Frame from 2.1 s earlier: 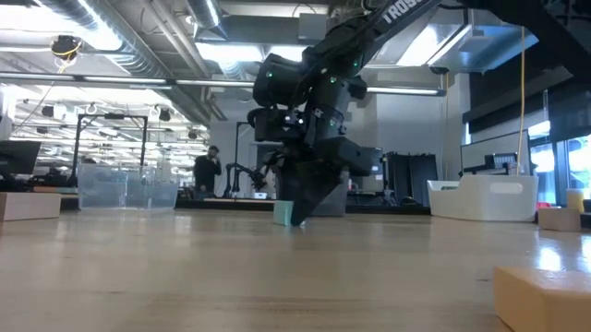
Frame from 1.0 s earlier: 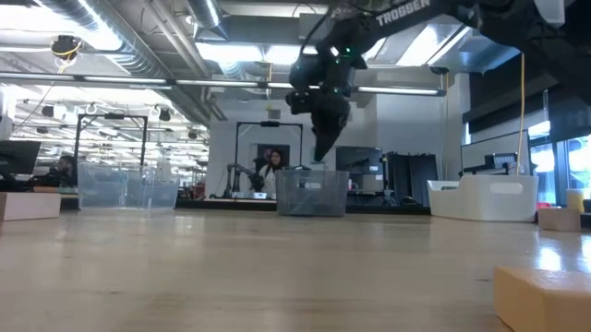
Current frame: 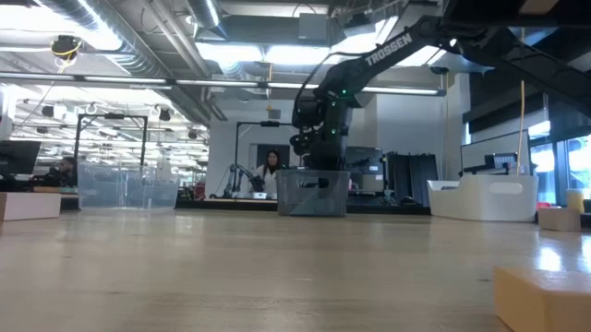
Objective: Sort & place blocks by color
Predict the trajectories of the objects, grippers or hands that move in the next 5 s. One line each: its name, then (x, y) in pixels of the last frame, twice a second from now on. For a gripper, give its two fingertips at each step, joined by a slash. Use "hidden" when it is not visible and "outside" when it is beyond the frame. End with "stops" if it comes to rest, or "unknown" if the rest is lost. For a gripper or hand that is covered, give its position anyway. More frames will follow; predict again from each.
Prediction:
robot's left gripper: outside outside (88, 10)/(93, 6) (49, 51)/(56, 50) (48, 46)/(53, 45) (38, 43)/(45, 41) (38, 42)/(46, 42) (30, 40)/(40, 39) (17, 37)/(30, 37) (10, 71)/(33, 76) (3, 128)/(29, 138)
robot's right gripper: (321, 196)/(324, 197) (310, 127)/(311, 140) (329, 10)/(319, 31) outside outside (364, 21)/(351, 38) (360, 25)/(347, 41) (352, 22)/(340, 38) (352, 22)/(340, 38) (345, 19)/(334, 35) (344, 19)/(334, 35)

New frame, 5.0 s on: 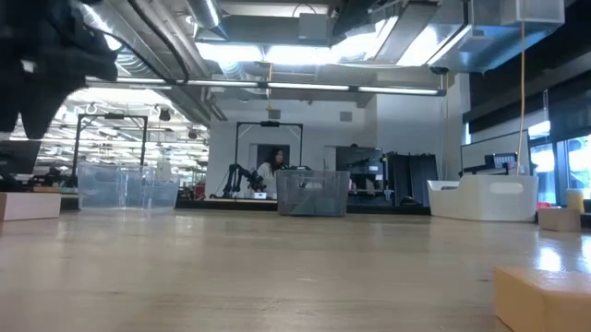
pink block: (27, 207) (27, 207) (27, 207) (27, 207) (28, 206) (55, 191) (117, 153) (157, 135) (145, 160) (134, 183) (134, 200)
robot's left gripper: (3, 128)/(29, 138) (10, 162)/(40, 173) (5, 193)/(38, 202) (17, 213)/(47, 220) (16, 213)/(45, 220) (24, 212)/(43, 216) (135, 155)/(149, 155) (157, 135)/(169, 136) (146, 163)/(158, 164) (132, 187)/(145, 188) (132, 187)/(150, 187)
robot's right gripper: (344, 19)/(334, 35) (343, 18)/(332, 34) (342, 18)/(332, 33) (342, 18)/(331, 33) (342, 18)/(331, 33) (342, 18)/(331, 33) (340, 26)/(331, 38) (337, 36)/(332, 43) (336, 35)/(330, 43) (327, 30)/(323, 37) (327, 30)/(323, 37)

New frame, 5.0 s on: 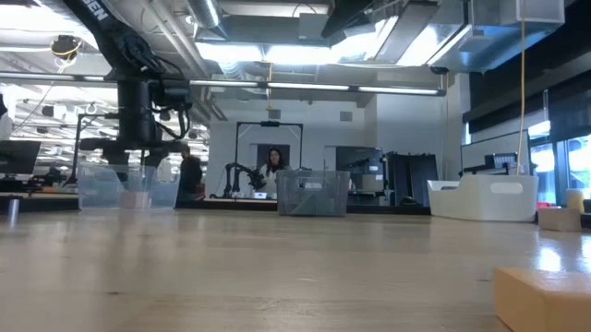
robot's left gripper: (132, 187)/(150, 187) (158, 121)/(172, 118) (128, 65)/(136, 48) outside outside outside outside outside outside outside outside
robot's right gripper: (327, 30)/(323, 37) (328, 30)/(323, 37) (330, 27)/(323, 36) (329, 27)/(323, 35) (327, 13)/(320, 28) (326, 13)/(320, 28) (324, 11)/(317, 26) stops

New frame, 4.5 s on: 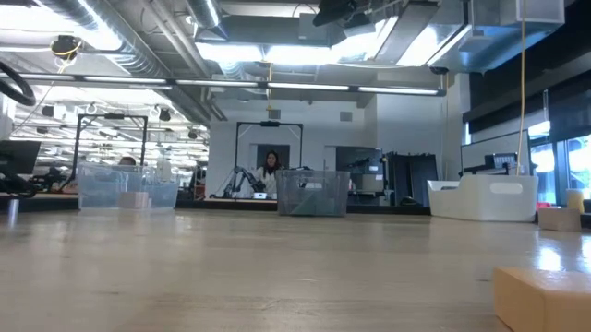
robot's left gripper: outside outside outside outside (125, 93)/(134, 81) outside outside outside outside outside outside
robot's right gripper: (320, 10)/(314, 24) (320, 10)/(314, 24) (320, 10)/(314, 24) outside/(324, 5) outside outside outside outside outside outside outside

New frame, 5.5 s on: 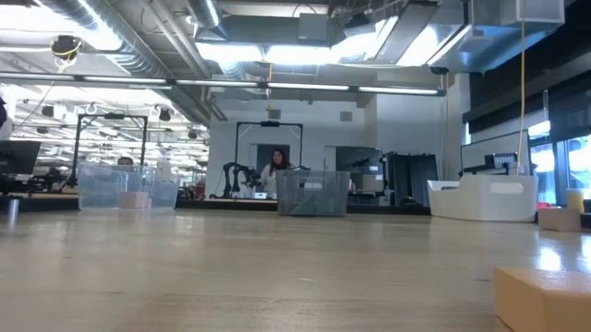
orange block: hidden hidden hidden hidden (438, 1) (471, 38) (493, 91) (491, 137) (491, 166) (491, 182) (491, 188)
robot's right gripper: outside outside outside outside outside (458, 50)/(466, 50) (484, 106)/(494, 103) (470, 149)/(482, 148) (482, 187)/(494, 185) (474, 196)/(487, 194) (472, 195)/(485, 194)

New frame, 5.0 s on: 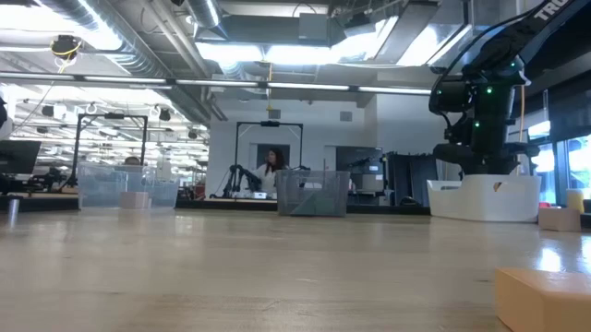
robot's left gripper: outside outside outside (230, 5)/outside (184, 6)/outside (118, 3)/outside outside (26, 69)/outside outside outside outside
robot's right gripper: (472, 195)/(485, 194) (470, 195)/(484, 194) (466, 195)/(482, 194) (441, 179)/(462, 180) (395, 71)/(402, 82) outside outside outside outside stops

